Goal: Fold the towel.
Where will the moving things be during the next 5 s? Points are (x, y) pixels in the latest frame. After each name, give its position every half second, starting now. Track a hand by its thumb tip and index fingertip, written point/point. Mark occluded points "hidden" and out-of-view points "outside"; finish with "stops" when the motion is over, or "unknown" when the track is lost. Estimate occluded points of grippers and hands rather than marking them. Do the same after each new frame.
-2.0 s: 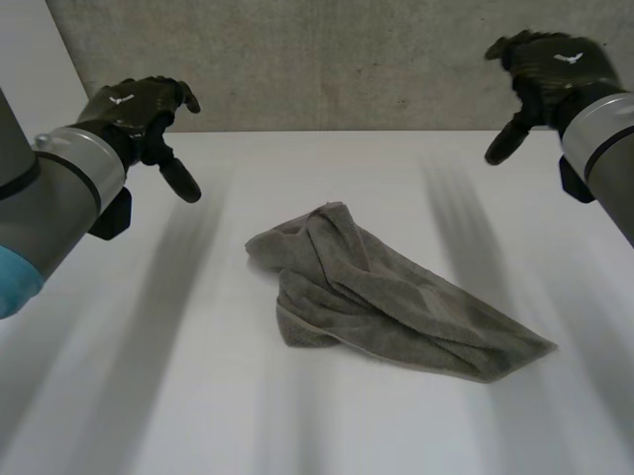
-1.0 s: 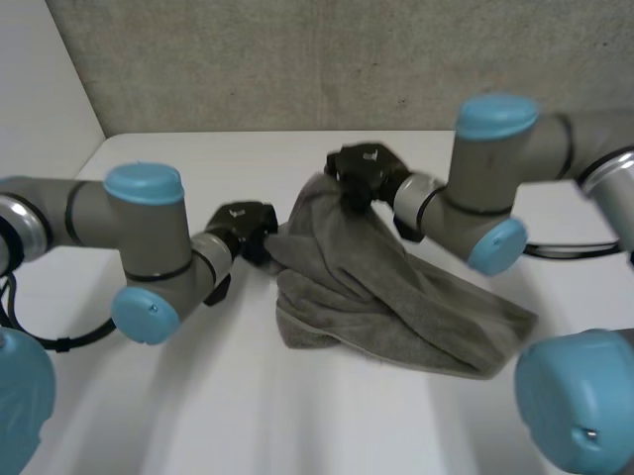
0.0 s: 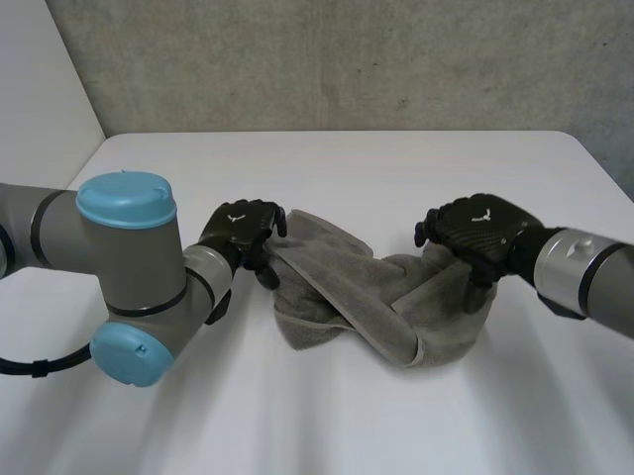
gray towel: (379, 291) (379, 289) (334, 161) (304, 120) (298, 210) (296, 249) (297, 252) (312, 217) (308, 237) (307, 85) (308, 155)
left robot hand: (273, 285)/(283, 235) (272, 278)/(282, 247) (194, 138)/(196, 111) (158, 108)/(156, 82) (185, 243)/(186, 214) (202, 308)/(206, 278) (197, 324)/(204, 298) (128, 247)/(133, 223) (101, 192)/(105, 170) outside (166, 230)/(161, 213)
right robot hand: (471, 308)/(419, 243) (428, 359)/(392, 332) (433, 171)/(408, 144) (444, 103)/(427, 79) (464, 217)/(450, 197) (486, 257)/(475, 239) (499, 251)/(488, 233) (521, 187)/(510, 166) (509, 154)/(495, 133) outside (454, 246)/(436, 230)

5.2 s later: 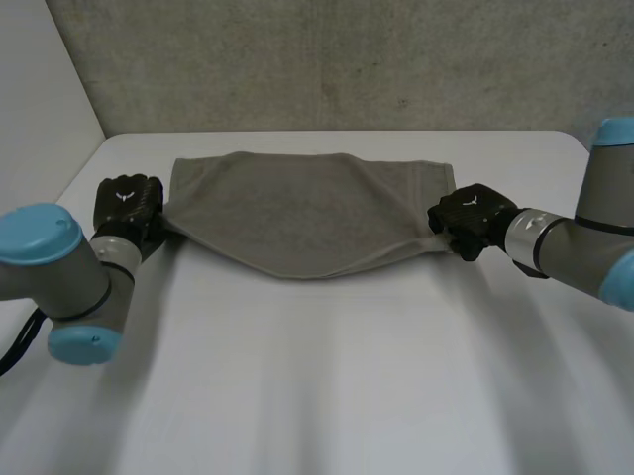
gray towel: (309, 210) (317, 224) (317, 239) (319, 248) (347, 255) (381, 260) (416, 265) (345, 270) (305, 271) (284, 268) (277, 267)
left robot hand: (166, 230)/(161, 213) (96, 198)/(99, 173) (149, 197)/(152, 176) (178, 218)/(181, 162) (172, 231)/(173, 163) (159, 241)/(156, 168) (147, 250)/(139, 172) (148, 255)/(139, 177) (148, 244)/(138, 163) (148, 222)/(136, 136) (196, 214)/(190, 126)
right robot hand: (454, 246)/(436, 230) (533, 206)/(512, 184) (490, 207)/(474, 188) (476, 222)/(449, 168) (518, 222)/(493, 171) (573, 217)/(554, 180) (628, 212)/(614, 190) (424, 257)/(390, 208) (320, 269)/(282, 217) (281, 258)/(252, 221) (318, 255)/(288, 198)

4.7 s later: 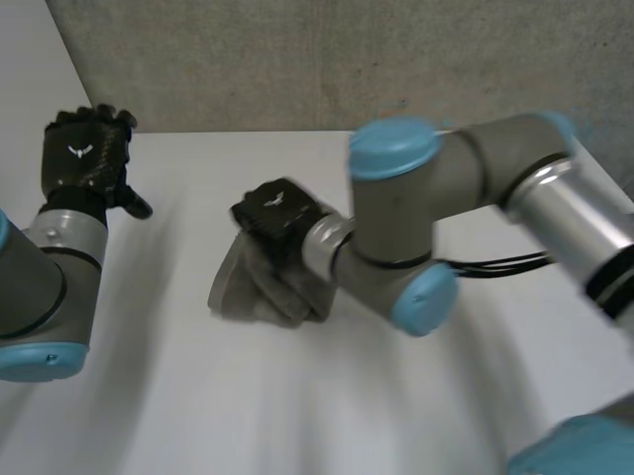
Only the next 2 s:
left robot hand: (148, 214)/(135, 125) (228, 214)/(227, 127) (244, 276)/(250, 203) (233, 280)/(239, 207) (210, 164)/(209, 65)
right robot hand: (266, 253)/(240, 223) (353, 256)/(321, 181) (324, 286)/(302, 217) (316, 272)/(300, 201) (480, 148)/(485, 49)

